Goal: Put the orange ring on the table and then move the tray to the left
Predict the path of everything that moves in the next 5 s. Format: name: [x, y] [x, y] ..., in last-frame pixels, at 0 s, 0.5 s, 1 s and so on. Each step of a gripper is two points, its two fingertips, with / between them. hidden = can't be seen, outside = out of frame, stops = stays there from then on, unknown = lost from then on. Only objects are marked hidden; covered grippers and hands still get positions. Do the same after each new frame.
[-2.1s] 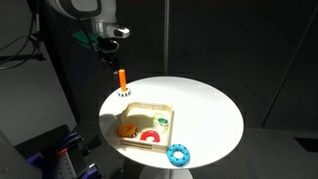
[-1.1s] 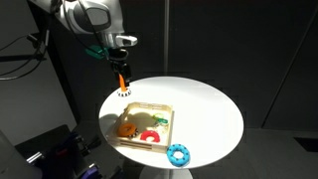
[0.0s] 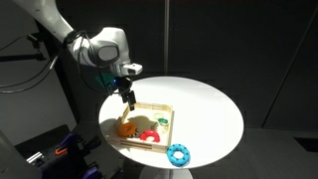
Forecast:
orange ring: [127, 130] [127, 130] [127, 130] [125, 130] [123, 130] [122, 130] [124, 131] [126, 131] [132, 129] [146, 128] [160, 130]
gripper: [132, 110]/[126, 103] [132, 115]/[125, 107] [133, 123]/[127, 114] [135, 130]/[129, 120] [134, 134]/[128, 124] [133, 136]/[126, 126] [132, 139]/[126, 129] [131, 136]/[129, 133] [136, 132]/[135, 130] [149, 133]/[147, 130] [164, 136]/[163, 133]

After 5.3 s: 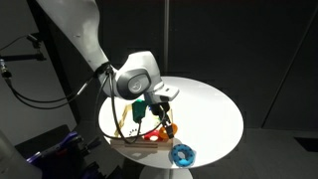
orange ring: [168, 131] [177, 132] [182, 138] [183, 142] stops
wooden tray: [145, 126] [145, 126] [144, 126] [144, 126] [144, 126] [144, 126] [144, 126] [143, 126] [140, 125] [136, 123] [132, 121]
red ring: [154, 137] [154, 137] [154, 137] [154, 137] [154, 137] [154, 137] [154, 137] [153, 136] [150, 134] [145, 132] [141, 131]
black and white striped ring: [135, 134] [135, 134] [135, 134] [135, 134] [135, 134] [135, 134] [135, 134] [134, 133] [131, 131] [128, 130] [124, 128]
small dark green ring: [163, 120] [163, 120] [163, 120] [163, 120] [163, 120] [163, 120] [163, 120] [163, 119] [160, 118] [156, 117] [152, 115]
pale yellow-green ring: [158, 115] [158, 115] [158, 115] [158, 115] [158, 115] [158, 115] [158, 115] [157, 115] [154, 114] [151, 113] [147, 111]
clear beaded ring: [162, 126] [162, 126] [162, 126] [162, 126] [162, 126] [162, 126] [162, 126] [161, 125] [158, 124] [154, 122] [149, 121]
gripper: [172, 138]/[170, 135] [182, 138]/[181, 135] [184, 141]/[182, 138] [180, 143]/[177, 135] [178, 143]/[174, 134] [180, 142]/[176, 134] [180, 144]/[177, 136] [178, 145]/[175, 137] [174, 139]/[171, 132] [169, 132]/[166, 125] [165, 131]/[162, 124]

